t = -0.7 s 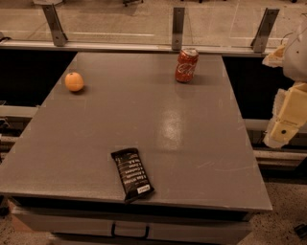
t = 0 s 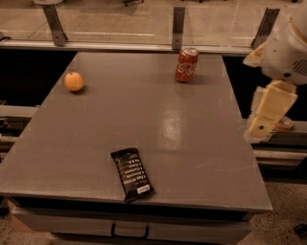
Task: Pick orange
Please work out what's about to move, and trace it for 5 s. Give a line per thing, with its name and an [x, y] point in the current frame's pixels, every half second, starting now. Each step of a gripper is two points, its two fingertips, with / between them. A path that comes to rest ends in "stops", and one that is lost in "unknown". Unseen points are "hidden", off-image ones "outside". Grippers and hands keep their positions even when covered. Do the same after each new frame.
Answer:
robot gripper: [251, 140]/[245, 62] [185, 124]/[178, 52] [164, 119]/[155, 49] [117, 116]/[118, 51] [87, 112]/[92, 51] [70, 109]/[78, 52] [67, 105]/[82, 55] [65, 101]/[85, 59] [63, 99]/[85, 62] [64, 94]/[82, 65] [68, 89]/[76, 72]

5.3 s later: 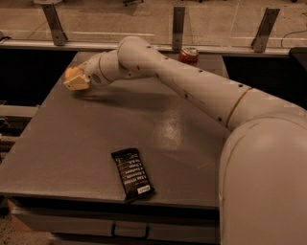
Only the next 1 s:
orange: [74, 76] [69, 62] [66, 44]
robot gripper: [66, 85]/[75, 68] [60, 73]/[70, 54] [58, 58]/[67, 35]

